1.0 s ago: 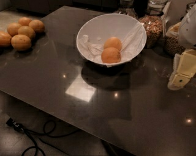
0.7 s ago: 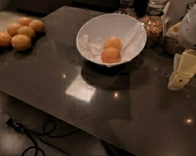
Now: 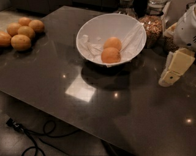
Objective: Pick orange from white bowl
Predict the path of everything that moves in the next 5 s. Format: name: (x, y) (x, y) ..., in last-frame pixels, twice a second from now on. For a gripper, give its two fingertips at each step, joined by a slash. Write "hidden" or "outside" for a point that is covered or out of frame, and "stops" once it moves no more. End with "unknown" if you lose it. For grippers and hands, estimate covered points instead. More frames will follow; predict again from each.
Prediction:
yellow robot gripper: (164, 85)/(160, 82) (148, 77)/(145, 74) (134, 71)/(131, 68) (128, 70)/(125, 66) (114, 64)/(112, 61) (100, 58)/(99, 55) (92, 55)/(92, 52) (97, 52)/(100, 47) (97, 52)/(102, 46) (100, 53)/(105, 47) (103, 55)/(108, 48)

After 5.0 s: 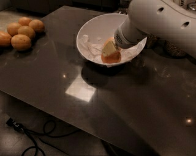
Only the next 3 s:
orange: (111, 56) (111, 56) (111, 56) (111, 56) (112, 56) (113, 53) (118, 43)
yellow robot gripper: (103, 55)/(108, 48) (103, 58)/(108, 50) (102, 61)/(108, 51) (102, 62)/(108, 53) (103, 62)/(109, 53) (104, 60)/(110, 51) (108, 52)/(113, 43)

